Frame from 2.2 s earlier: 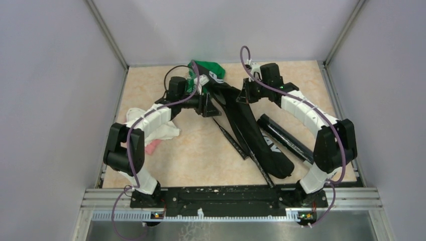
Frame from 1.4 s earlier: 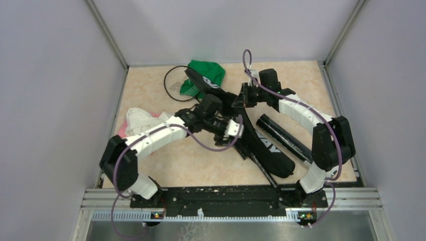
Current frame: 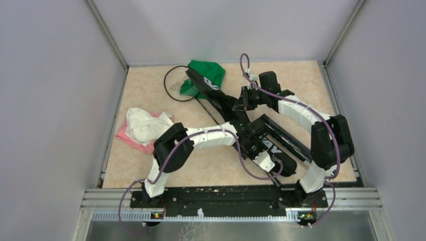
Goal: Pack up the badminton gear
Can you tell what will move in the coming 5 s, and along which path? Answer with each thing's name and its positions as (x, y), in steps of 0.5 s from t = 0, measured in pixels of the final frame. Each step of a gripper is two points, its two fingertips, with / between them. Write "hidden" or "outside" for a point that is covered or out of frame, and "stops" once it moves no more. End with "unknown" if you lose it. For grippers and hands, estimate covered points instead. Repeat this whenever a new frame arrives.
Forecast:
black racket bag: (242, 123) (243, 122) (240, 119) (238, 115) (237, 113) (242, 120) (243, 123) stops
black badminton racket: (239, 130) (239, 128) (237, 124) (236, 121) (235, 119) (239, 125) (241, 127) (241, 129) (242, 134) stops
robot's left gripper: (258, 156)/(255, 159) (258, 151)/(256, 155) (259, 147)/(257, 151) (259, 142)/(257, 147) (258, 141)/(257, 146) (245, 129)/(243, 139) (242, 140)/(240, 144) (240, 144)/(240, 144) (236, 142)/(236, 142) (234, 140)/(234, 140) (230, 144)/(230, 144)
robot's right gripper: (233, 109)/(233, 109) (234, 111)/(234, 111) (233, 109)/(234, 109) (233, 107)/(233, 107) (233, 107)/(233, 107) (235, 112)/(235, 112) (235, 112)/(235, 112) (237, 113)/(237, 113) (241, 111)/(241, 111) (244, 108)/(244, 108) (248, 107)/(248, 107)

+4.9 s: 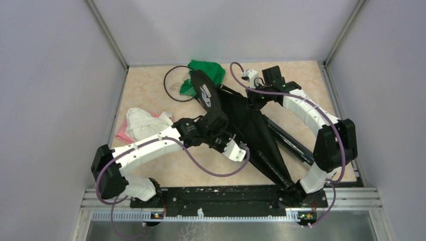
black racket bag: (242, 126) (242, 126) (241, 124) (242, 123) (243, 119) (243, 114) stops
black badminton racket: (245, 134) (244, 134) (244, 133) (246, 132) (245, 125) (243, 116) stops
black badminton racket: (204, 111) (204, 111) (204, 111) (204, 111) (204, 111) (204, 111) (204, 111) (204, 111) (204, 111) (204, 111) (196, 113)
robot's left gripper: (230, 144)/(230, 144) (226, 146)/(226, 146) (233, 142)/(233, 142) (238, 141)/(238, 141) (234, 137)/(234, 137) (232, 123)/(229, 142) (205, 102)/(214, 118) (196, 110)/(210, 113) (200, 113)/(214, 111) (200, 110)/(209, 109) (195, 109)/(199, 109)
robot's right gripper: (248, 107)/(248, 107) (249, 107)/(249, 107) (243, 110)/(243, 109) (240, 109)/(240, 109) (241, 101)/(241, 101) (244, 91)/(244, 90) (243, 89)/(243, 89) (241, 88)/(241, 88) (241, 92)/(241, 92) stops

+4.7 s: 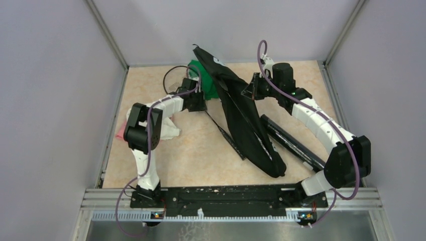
black racket bag: (242, 113) (242, 112) (242, 111) (242, 109) (236, 107) (230, 105) (224, 103) (225, 105) (224, 105) (229, 105) (234, 102)
black badminton racket: (203, 111) (189, 116) (184, 109) (179, 103) (177, 106) (176, 109) (175, 112) (179, 119) (184, 119) (197, 119) (210, 114)
robot's left gripper: (199, 110)/(206, 109) (191, 110)/(192, 110) (185, 105)/(185, 105) (179, 100)/(179, 100) (169, 100)/(169, 100) (169, 110)/(169, 110) (167, 118)/(167, 118) (176, 122)/(176, 122) (188, 116)/(188, 116) (205, 114)/(205, 114) (216, 110)/(216, 110)
robot's right gripper: (242, 93)/(242, 93) (242, 93)/(242, 93) (243, 93)/(243, 93) (243, 88)/(243, 88) (239, 84)/(239, 84) (233, 83)/(233, 83) (226, 80)/(227, 80) (222, 84)/(222, 84) (219, 85)/(219, 85) (218, 91)/(218, 92) (222, 88)/(222, 88)

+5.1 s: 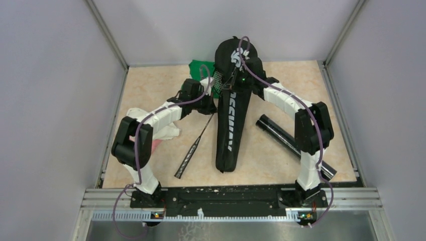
black racket bag: (234, 101) (236, 103) (226, 109) (226, 110) (227, 110) stops
black badminton racket: (212, 114) (219, 115) (223, 124) (224, 130) (226, 131) (227, 131) (228, 131) (228, 130) (228, 125) (228, 116) (228, 111)
robot's left gripper: (218, 111)/(218, 111) (223, 112)/(224, 112) (223, 116)/(226, 117) (220, 122)/(228, 126) (224, 141)/(230, 144) (229, 141)/(233, 144) (233, 140)/(235, 142) (234, 139)/(235, 140) (232, 136)/(233, 137) (231, 125)/(232, 125) (230, 120)/(231, 120)
robot's right gripper: (222, 88)/(222, 88) (224, 88)/(225, 88) (227, 89)/(227, 89) stops

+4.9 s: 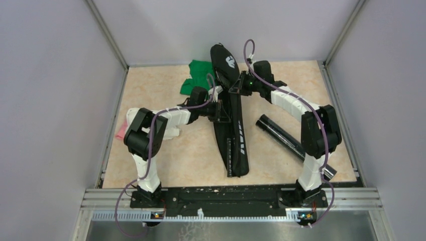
robot's left gripper: (230, 121)/(231, 121) (230, 116)/(231, 116) (231, 115)/(232, 115) (233, 116)/(234, 116) (232, 115)/(232, 115) (237, 114)/(237, 114) (233, 117)/(236, 117) (223, 117)/(230, 124) (209, 122)/(220, 130) (218, 125)/(224, 128) (222, 124)/(222, 124)

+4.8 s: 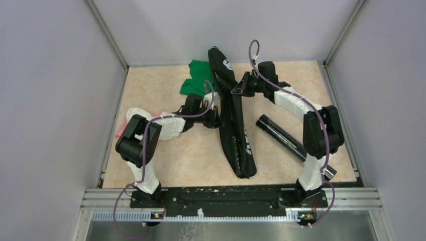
robot's left gripper: (223, 124)/(224, 125) (222, 119)/(222, 119) (222, 115)/(222, 115) (223, 111)/(223, 111) (225, 109)/(225, 109) (224, 114)/(224, 114) (226, 118)/(226, 118) (223, 113)/(232, 124) (225, 114)/(237, 126) (225, 116)/(232, 122) (220, 114)/(230, 121)
robot's right gripper: (232, 92)/(232, 92) (236, 90)/(236, 90) (233, 96)/(238, 96) (229, 114)/(238, 111) (234, 120)/(241, 117) (235, 120)/(238, 120) (236, 120)/(236, 120) (234, 114)/(234, 114) (231, 101)/(231, 101) stops

